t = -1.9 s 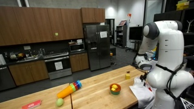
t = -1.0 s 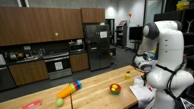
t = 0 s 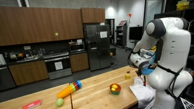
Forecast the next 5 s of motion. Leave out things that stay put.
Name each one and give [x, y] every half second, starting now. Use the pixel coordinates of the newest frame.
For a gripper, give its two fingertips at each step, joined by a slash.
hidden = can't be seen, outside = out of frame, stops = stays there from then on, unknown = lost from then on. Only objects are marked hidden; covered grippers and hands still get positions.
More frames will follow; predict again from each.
white marker with red cap: [143, 81] [143, 81] [143, 81] [143, 81] [143, 81] [143, 81] [143, 81] [142, 81] [138, 84] [134, 83] [132, 81]
gripper: [142, 78]/[140, 78] [139, 76]/[138, 76] [139, 76]/[138, 76] [139, 76]/[138, 76] [139, 76]/[138, 76] [139, 76]/[138, 76] [139, 76]/[138, 76] [139, 76]/[138, 77] [130, 81]/[130, 81] [129, 80]/[128, 81] [127, 76]/[126, 77]

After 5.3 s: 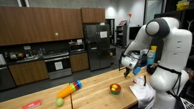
white marker with red cap: [131, 80] [131, 80] [129, 80] [123, 79] [117, 78] [112, 77] [110, 79] [112, 84] stops
gripper: [126, 77]/[125, 77] [126, 77]/[125, 77] [124, 77]/[124, 77] [118, 77]/[117, 77] [112, 75]/[111, 76] [104, 73]/[104, 74] [106, 77]/[105, 77] [107, 81]/[106, 82] [107, 80]/[107, 81] stops

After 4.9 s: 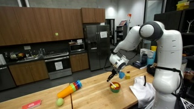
gripper: [108, 81]/[107, 82] [109, 80]/[107, 82] [114, 77]/[112, 80] [117, 77]/[117, 82] [117, 77]/[116, 81] [124, 69]/[121, 72] [134, 66]/[129, 67] [140, 71]/[134, 70] [143, 73]/[136, 71] stops

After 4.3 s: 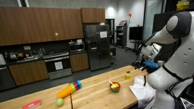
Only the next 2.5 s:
gripper: [141, 71]/[135, 70] [141, 73]/[136, 71] [143, 71]/[138, 70] [143, 71]/[140, 71] [135, 70]/[133, 71] [132, 70]/[130, 71]

